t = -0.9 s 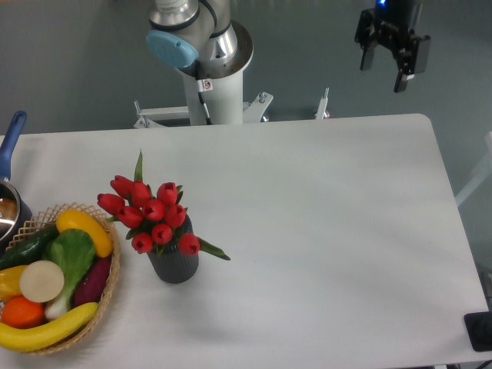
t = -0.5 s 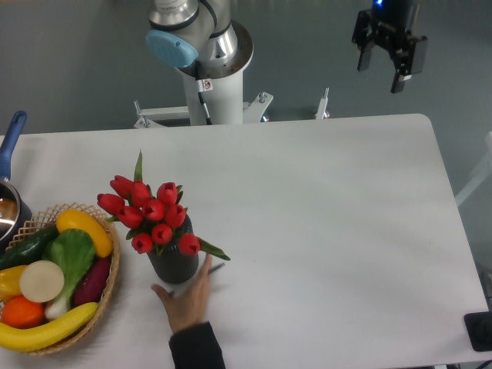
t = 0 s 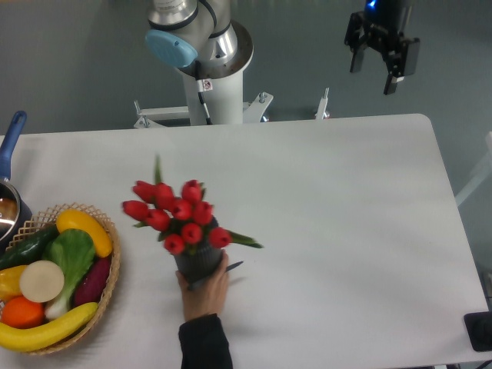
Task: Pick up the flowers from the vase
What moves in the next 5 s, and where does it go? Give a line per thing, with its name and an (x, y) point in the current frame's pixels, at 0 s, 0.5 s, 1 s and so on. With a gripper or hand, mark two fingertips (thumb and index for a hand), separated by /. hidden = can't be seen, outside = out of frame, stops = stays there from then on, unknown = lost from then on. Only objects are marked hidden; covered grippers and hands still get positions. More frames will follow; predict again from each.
red tulip bouquet: (181, 216) (191, 221) (190, 220) (190, 220) (190, 220) (190, 220) (190, 220) (190, 220) (188, 219) (185, 218) (187, 214)
dark pen: (215, 275) (203, 367) hidden hidden hidden hidden hidden hidden hidden hidden hidden
human hand: (177, 273)/(224, 253) (190, 353)/(208, 363) outside outside outside outside outside outside outside outside outside
gripper: (387, 92)/(355, 72) (362, 112)/(325, 93) (310, 154)/(273, 132) (260, 189)/(227, 160) (245, 210)/(211, 178) (232, 228)/(201, 196) (218, 239)/(189, 204) (208, 244)/(180, 208) (196, 246)/(174, 216) (193, 243)/(178, 223) (194, 241)/(180, 223)

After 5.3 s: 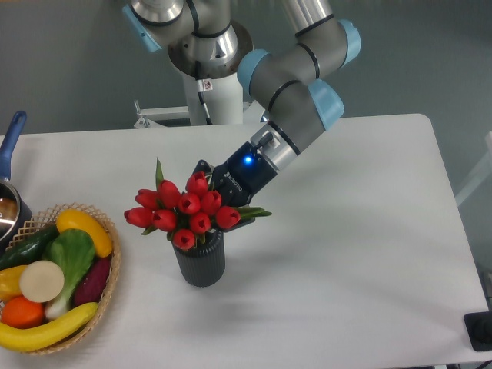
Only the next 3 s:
red tulip bouquet: (188, 211) (188, 196) (189, 181) (189, 160) (200, 141) (266, 132) (322, 128)
gripper: (194, 237)/(180, 218) (191, 221)/(173, 202) (193, 214)/(173, 193) (191, 199)/(170, 177) (195, 182)/(171, 160) (267, 176)/(239, 157) (338, 166)/(308, 151)

